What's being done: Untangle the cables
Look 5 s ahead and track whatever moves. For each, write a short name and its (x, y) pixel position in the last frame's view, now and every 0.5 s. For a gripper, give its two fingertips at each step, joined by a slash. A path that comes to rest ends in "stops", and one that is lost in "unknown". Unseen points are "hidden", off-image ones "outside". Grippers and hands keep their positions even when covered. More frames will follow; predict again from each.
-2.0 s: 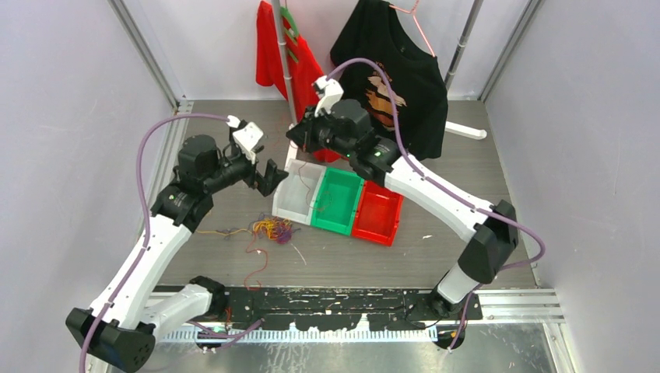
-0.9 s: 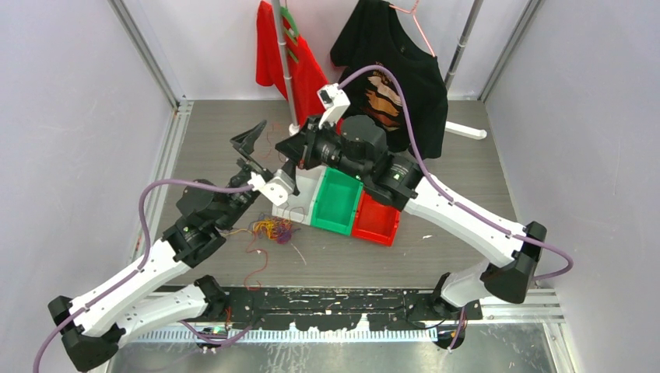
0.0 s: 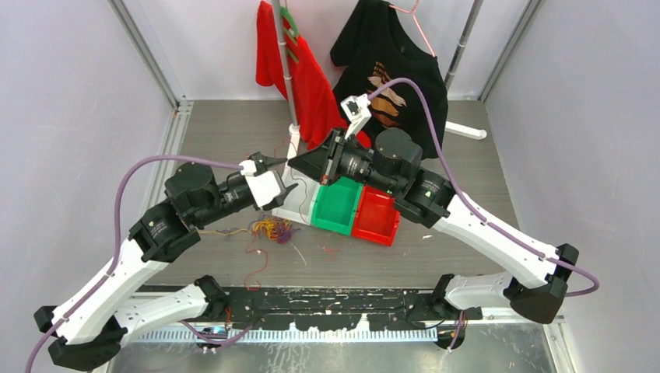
thin red cable: (300, 191) (292, 184) (295, 177) (261, 140) (276, 148) (276, 167) (285, 175) (286, 177) (287, 184) (278, 187) (271, 181)
robot's left gripper: (289, 160)/(298, 181) (288, 174)/(296, 196) (260, 152)/(288, 183) (255, 148)/(285, 174) (238, 132)/(272, 156) (251, 133)/(280, 164) (279, 165)/(286, 180) (281, 172)/(281, 173) (281, 178)/(282, 178) (284, 171)/(285, 172) (288, 162)/(288, 162)
robot's right gripper: (289, 162)/(289, 161) (290, 160)/(290, 160) (291, 138)/(291, 138) (267, 137)/(267, 137) (283, 141)/(283, 141) (283, 172)/(283, 172) (290, 177)/(290, 177) (292, 182)/(292, 182) (313, 189)/(313, 189) (279, 197)/(279, 197) (257, 190)/(257, 190)

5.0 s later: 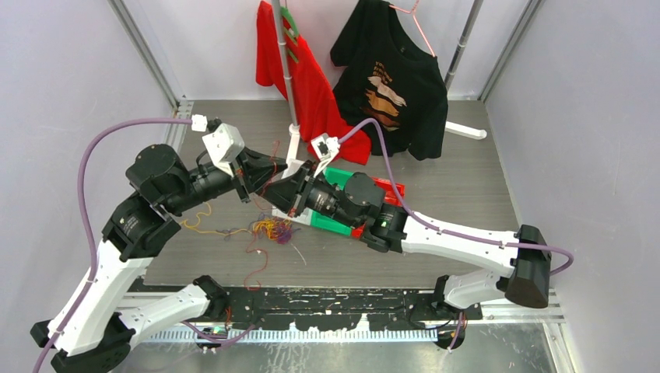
thin red cable: (270, 180) (282, 182) (293, 183) (291, 190) (291, 197) (290, 192) (290, 183) (300, 167) (309, 150) (306, 158) (300, 179)
robot's left gripper: (287, 161)/(288, 162) (280, 161)/(281, 161) (281, 174)/(281, 175) (286, 199)/(286, 199) (281, 209)/(282, 210) (287, 200)/(288, 201) (291, 188)/(291, 189) (297, 170)/(297, 171) (266, 148)/(293, 172) (230, 153)/(257, 171) (223, 178)/(247, 188)
robot's right gripper: (257, 190)/(257, 189) (299, 194)/(316, 179) (313, 202)/(336, 171) (292, 217)/(305, 177) (295, 224)/(304, 185) (290, 243)/(298, 209) (271, 218)/(286, 188) (262, 187)/(271, 174) (289, 158)/(289, 158) (299, 168)/(299, 168) (291, 185)/(291, 185)

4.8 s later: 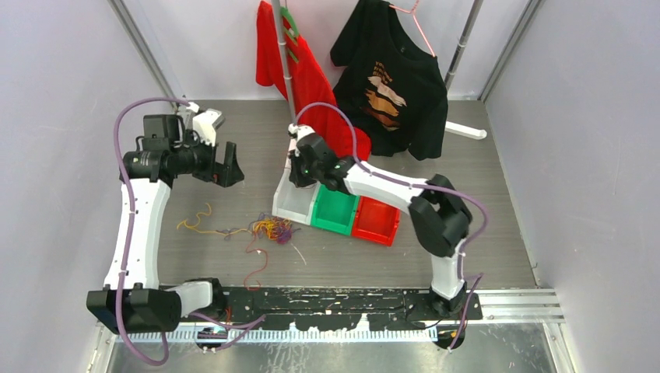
thin red cable: (298, 177) (302, 181) (306, 185) (302, 192) (296, 201) (294, 201) (296, 193) (297, 187) stops
robot's left gripper: (218, 166)/(244, 175) (224, 184)/(247, 196) (224, 184)/(246, 198) (226, 185)/(246, 198) (227, 188)/(247, 202) (229, 199)/(247, 213) (229, 200)/(246, 215) (229, 200)/(246, 216) (230, 204)/(245, 221) (230, 208)/(245, 225) (233, 213)/(245, 232)
robot's right gripper: (291, 179)/(291, 179) (291, 190)/(296, 189) (287, 185)/(303, 181) (285, 179)/(301, 174) (286, 184)/(302, 177) (297, 207)/(306, 201) (302, 193)/(302, 193) (306, 182)/(310, 180) (302, 179)/(319, 168) (314, 168)/(336, 164) (358, 180)/(374, 180)

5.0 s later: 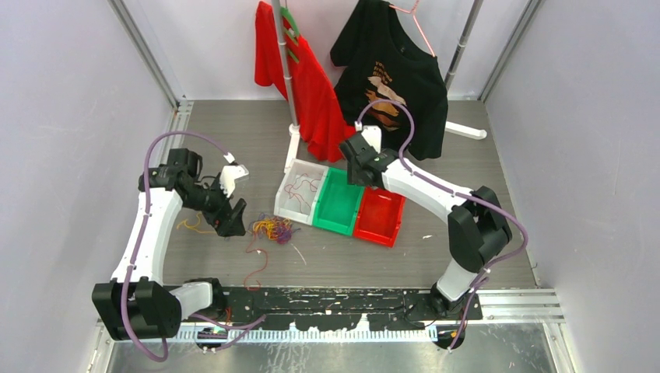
thin purple cable: (274, 231) (274, 231) (274, 231) (274, 231) (274, 231) (274, 231) (271, 230) (259, 222) (256, 226) (255, 229) (258, 237)
tangle of yellow, red and purple cables: (267, 231) (267, 231) (267, 231) (267, 231) (267, 231) (267, 231) (263, 228) (255, 220) (252, 225) (252, 228) (256, 236)
green plastic bin: (338, 201) (342, 199) (351, 196) stops
red plastic bin: (379, 213) (384, 209) (392, 206) stops
robot's left gripper: (232, 213)/(245, 231) (234, 216)/(246, 235) (248, 226)/(257, 239) (255, 227)/(259, 231) (253, 221)/(257, 224) (251, 221)/(257, 226) (252, 217)/(252, 217) (244, 209)/(245, 210) (244, 216)/(244, 216) (245, 217)/(246, 217) (245, 223)/(245, 223)
robot's right gripper: (357, 179)/(373, 179) (367, 181)/(372, 182) (377, 179)/(383, 180) (373, 174)/(389, 177) (357, 174)/(373, 175) (356, 175)/(369, 175) (345, 181)/(361, 180) (287, 201)/(311, 183) (273, 205)/(294, 190) (260, 222)/(272, 208) (256, 221)/(267, 206)

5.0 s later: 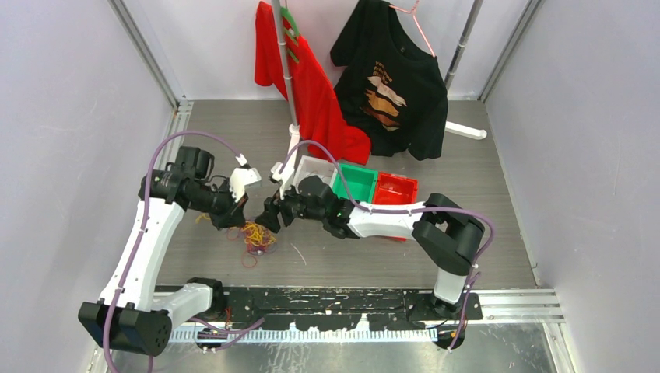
thin purple cable: (258, 237) (258, 236) (260, 224) (267, 204) (260, 186) (265, 169) (274, 153) (304, 122) (315, 118) (339, 130) (379, 144)
tangle of yellow, red and purple cables: (256, 236) (256, 236) (256, 232) (255, 231) (240, 217) (236, 217) (235, 219) (234, 223) stops
robot's left gripper: (245, 223)/(246, 223) (245, 223)/(246, 224) (241, 229)/(242, 230) (227, 237)/(227, 237) (205, 237)/(206, 238) (200, 237)/(200, 238) (197, 240)/(197, 241) (195, 231)/(198, 234) (190, 206)/(210, 222) (212, 199)/(230, 215) (211, 199)/(230, 214)
robot's right gripper: (256, 221)/(267, 206) (251, 216)/(253, 212) (267, 194)/(267, 194) (285, 169)/(285, 169) (288, 149)/(288, 149) (297, 122)/(297, 122) (305, 90)/(305, 90) (323, 62)/(323, 62) (323, 66)/(323, 66) (348, 90)/(348, 90) (390, 100)/(390, 100)

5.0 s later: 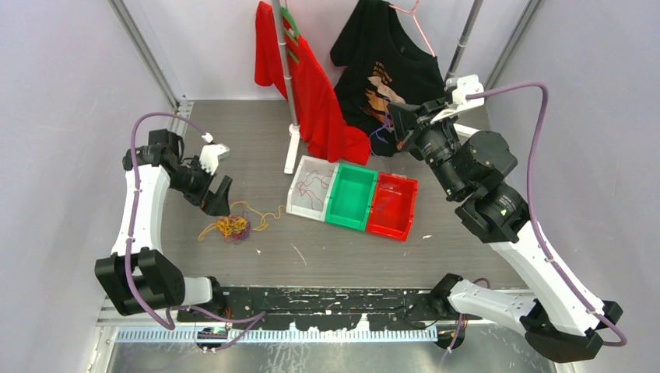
thin purple cable: (382, 144) (388, 144) (394, 144) (401, 139) (402, 152) (398, 175) (388, 201) (386, 205) stops
robot's right gripper: (391, 102)/(391, 102) (403, 108)/(403, 108) (409, 107)/(409, 107) (417, 108)/(417, 108) (431, 111)/(431, 111) (408, 136)/(408, 136) (399, 168)/(399, 168) (402, 180)/(402, 180) (405, 172)/(405, 172) (394, 181)/(395, 181) (386, 173)/(400, 176)

